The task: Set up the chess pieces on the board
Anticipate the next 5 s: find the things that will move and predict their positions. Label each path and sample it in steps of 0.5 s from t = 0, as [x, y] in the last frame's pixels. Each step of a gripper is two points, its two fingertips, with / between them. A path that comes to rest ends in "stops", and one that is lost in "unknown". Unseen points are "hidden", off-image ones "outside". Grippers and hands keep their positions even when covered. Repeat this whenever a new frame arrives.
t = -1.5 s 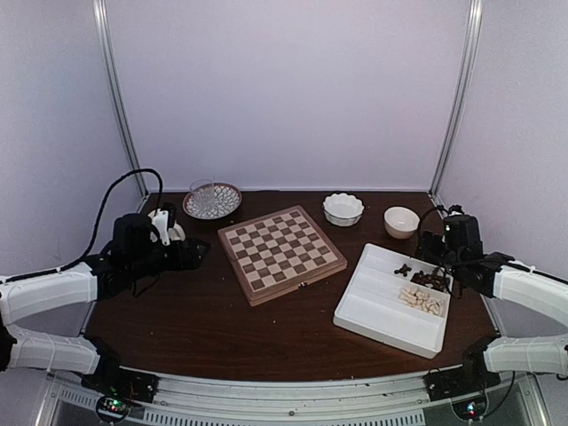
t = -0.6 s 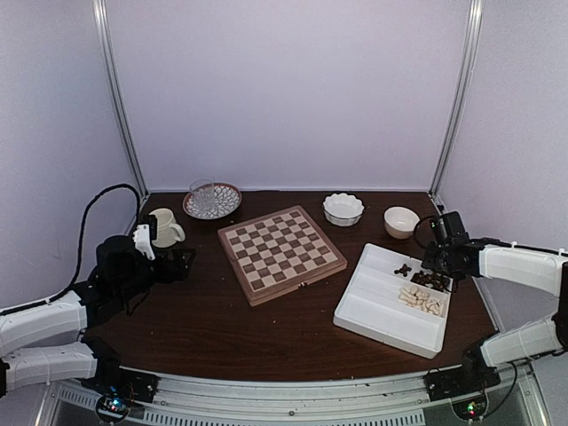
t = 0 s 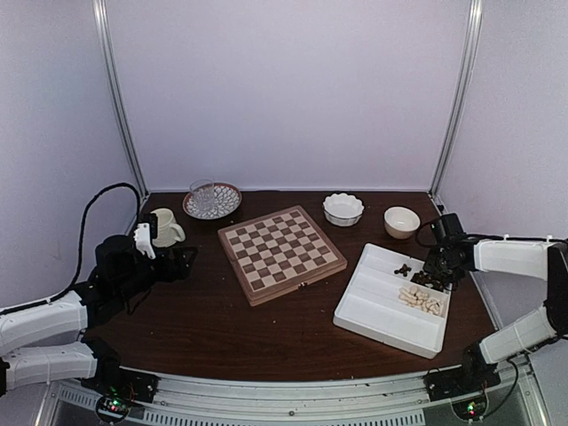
dark chess bishop: [435, 280] [434, 280] [433, 279] [432, 279] hidden hidden hidden hidden hidden [280, 272] [280, 272]
robot's left gripper: [170, 249]/[196, 249] [170, 250]/[196, 250] [169, 247]/[194, 248] [169, 247]/[194, 248] [177, 250]/[201, 253] [179, 249]/[202, 253] [181, 251]/[204, 255] [179, 248]/[202, 252] [179, 247]/[202, 251] [182, 253]/[205, 257] [189, 255]/[211, 260]
robot's right gripper: [432, 265]/[444, 271] [429, 268]/[438, 272] [430, 267]/[438, 271] [432, 258]/[435, 259] [416, 239]/[418, 240] [365, 233]/[368, 232] [296, 257]/[298, 255] [278, 266]/[280, 264] [273, 269]/[283, 261] [277, 247]/[294, 238] [340, 248]/[355, 243]

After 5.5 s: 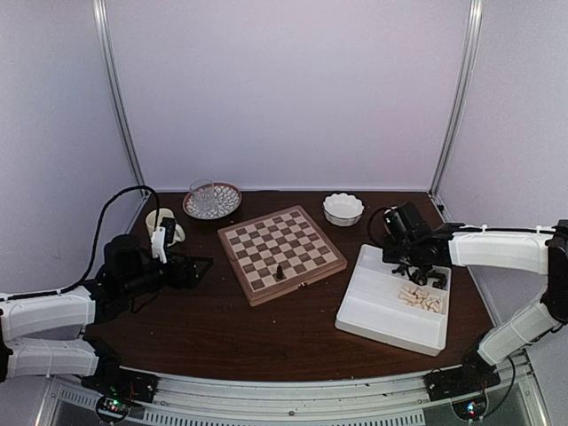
dark chess pawn: [415, 277] [415, 277] hidden hidden [408, 273] [402, 269] [374, 265] [330, 262] [286, 272] [258, 282] [247, 286]
dark chess knight: [420, 275] [420, 275] hidden hidden hidden hidden hidden [338, 259] [296, 267] [267, 276] [255, 283]
dark chess piece: [422, 280] [422, 280] hidden hidden hidden hidden hidden [347, 265] [306, 273] [278, 282] [266, 288]
robot's left gripper: [190, 256]/[212, 261] [191, 256]/[213, 261] [192, 257]/[214, 262] [193, 256]/[214, 261] [195, 257]/[216, 262] [196, 256]/[217, 262] [202, 257]/[221, 264] [227, 257]/[239, 279] [236, 264]/[244, 294] [240, 275]/[243, 299] [241, 282]/[243, 297]
robot's right gripper: [390, 248]/[402, 249] [402, 256]/[417, 258] [410, 270]/[423, 273] [411, 273]/[417, 275] [413, 267]/[418, 268] [404, 258]/[409, 258] [384, 255]/[389, 255] [340, 252]/[344, 252] [300, 263]/[302, 262] [273, 271]/[275, 270] [257, 278]/[260, 276]

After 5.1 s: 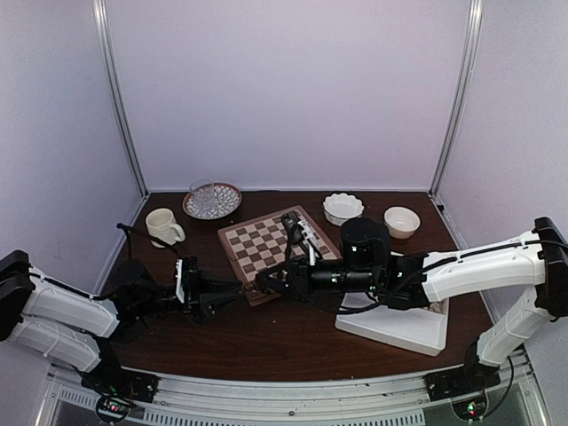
dark chess pawn: [246, 287] [246, 287] [246, 285] [250, 278] [258, 269] [260, 264] [250, 270] stops
dark chess knight: [254, 284] [254, 284] [268, 273] [292, 255] hidden hidden hidden hidden hidden hidden hidden
dark chess piece: [264, 289] [264, 289] [278, 280] [303, 264] hidden hidden hidden hidden hidden hidden hidden
robot's left gripper: [242, 284]/[243, 296] [241, 286]/[242, 294] [241, 287]/[241, 290] [245, 275]/[246, 278] [249, 254]/[251, 256] [259, 262]/[260, 264] [246, 270]/[247, 272] [243, 270]/[244, 272] [248, 272]/[249, 274] [246, 262]/[255, 276] [232, 234]/[248, 253]
robot's right gripper: [256, 279]/[259, 278] [255, 279]/[258, 277] [260, 273]/[263, 272] [331, 228]/[335, 227] [375, 239]/[379, 238] [391, 237]/[395, 237] [393, 236]/[398, 236] [392, 238]/[397, 238] [392, 238]/[397, 238] [392, 238]/[397, 238] [387, 235]/[392, 236]

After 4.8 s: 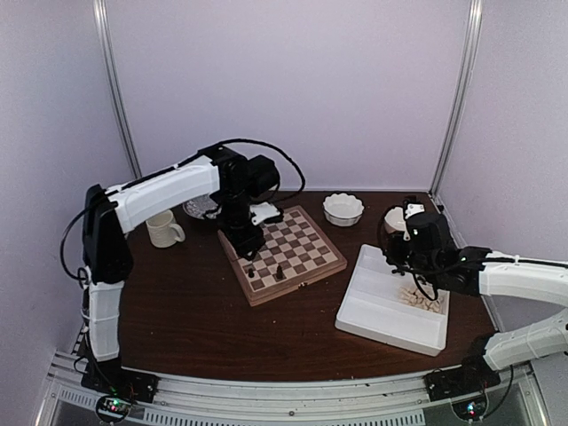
dark chess knight: hidden [363, 240] [341, 243] [323, 246] [299, 239] [260, 231] [241, 240] [233, 244] [237, 242] [300, 219] [326, 229]
dark chess piece: hidden [370, 252] [347, 254] [330, 257] [304, 251] [266, 243] [248, 253] [239, 257] hidden [391, 294] [391, 294]
robot's left gripper: [238, 243]/[251, 260] [238, 248]/[258, 276] [248, 245]/[263, 276] [260, 247]/[271, 282] [244, 247]/[255, 284] [247, 249]/[252, 283] [248, 258]/[250, 281] [247, 265]/[247, 271] [246, 264]/[246, 265] [249, 259]/[250, 264] [245, 251]/[254, 268]
robot's right gripper: [390, 237]/[395, 237] [365, 236]/[369, 236] [346, 240]/[348, 239] [327, 254]/[328, 253] [308, 228]/[309, 226] [265, 221]/[266, 220] [243, 236]/[245, 235] [239, 240]/[240, 238] [241, 238]/[242, 236] [307, 218]/[310, 217] [327, 225]/[332, 224]

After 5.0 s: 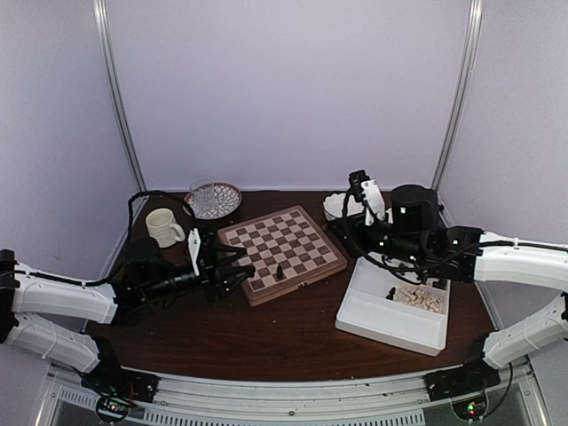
dark chess knight: [327, 227] [315, 255] hidden hidden hidden [268, 278] stops
robot's left gripper: [246, 251]/[254, 268] [225, 240]/[249, 260] [203, 243]/[232, 251] [199, 247]/[229, 251] [198, 248]/[229, 253] [185, 247]/[217, 245] [177, 244]/[210, 239] [177, 244]/[210, 239] [178, 244]/[210, 239] [179, 242]/[212, 240] [196, 247]/[228, 252]
robot's right gripper: [329, 225]/[334, 224] [303, 239]/[307, 237] [278, 244]/[282, 242] [266, 256]/[270, 253] [264, 268]/[267, 265] [264, 275]/[267, 271] [265, 275]/[269, 272] [265, 276]/[270, 271] [263, 275]/[270, 268] [289, 241]/[297, 234] [357, 265]/[363, 262]

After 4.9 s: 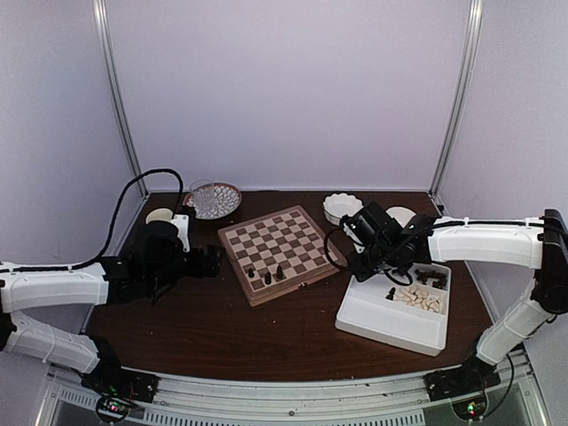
dark chess piece: [391, 294] [391, 294] [391, 294] [391, 294] [391, 294] [391, 287] [391, 278] [395, 277] [399, 283] hidden hidden
robot's left gripper: [192, 246]/[224, 250] [218, 255]/[247, 269] [220, 247]/[248, 262] stops
robot's right gripper: [354, 264]/[360, 261] [367, 267]/[373, 265] [387, 275]/[394, 274] [384, 285]/[396, 285] [388, 288]/[401, 291] [387, 288]/[392, 289] [391, 266]/[395, 267] [390, 264]/[393, 264] [409, 274]/[412, 275] [410, 269]/[412, 270] [401, 266]/[404, 266]

